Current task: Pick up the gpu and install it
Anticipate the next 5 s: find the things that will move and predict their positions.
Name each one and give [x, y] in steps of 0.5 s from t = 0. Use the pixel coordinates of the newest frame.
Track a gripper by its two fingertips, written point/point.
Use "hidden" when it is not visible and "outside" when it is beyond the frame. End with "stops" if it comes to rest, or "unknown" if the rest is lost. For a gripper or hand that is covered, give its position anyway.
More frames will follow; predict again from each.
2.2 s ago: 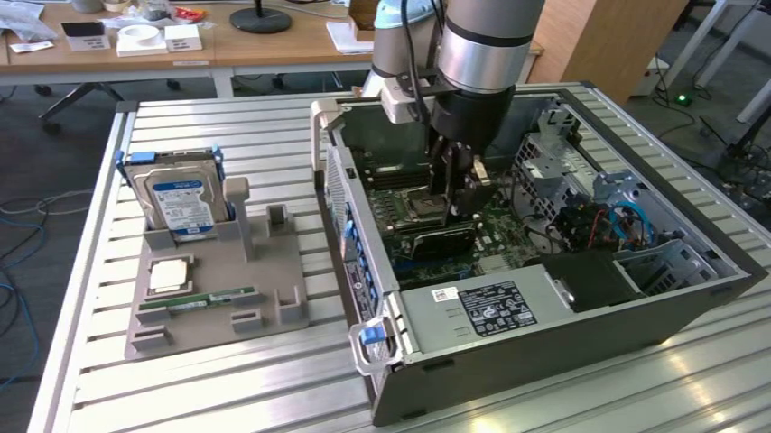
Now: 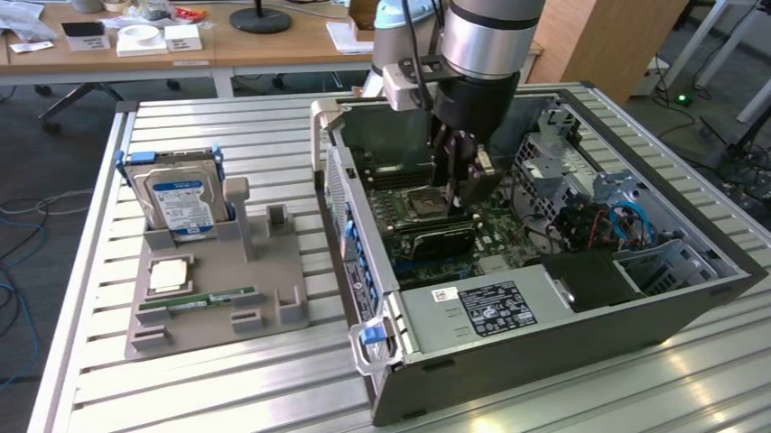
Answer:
gripper: [436, 186]/[449, 213] [437, 183]/[450, 211] [437, 182]/[450, 210] [437, 182]/[450, 210] [437, 182]/[451, 209] [438, 178]/[452, 206] [440, 172]/[454, 200] [440, 172]/[454, 200] [440, 172]/[454, 200] [442, 177]/[452, 196] [444, 183]/[448, 191]

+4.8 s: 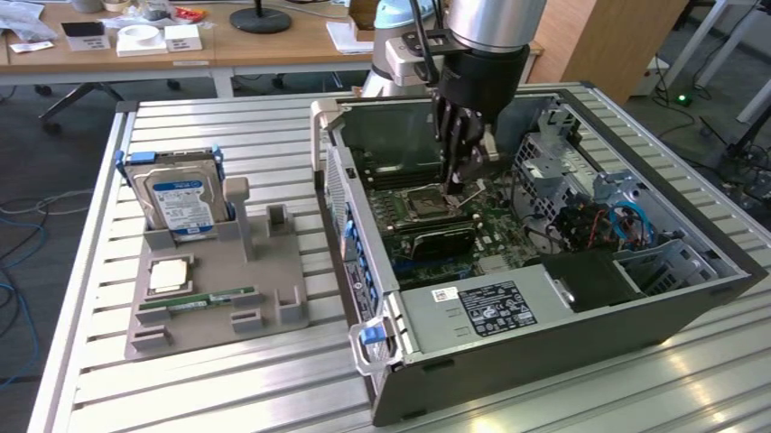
gripper: [443, 181]/[450, 193] [446, 186]/[447, 188] [446, 187]/[446, 187] [446, 187]/[446, 187] [446, 189]/[446, 189] [445, 192]/[445, 193] [444, 196]/[444, 196] stops

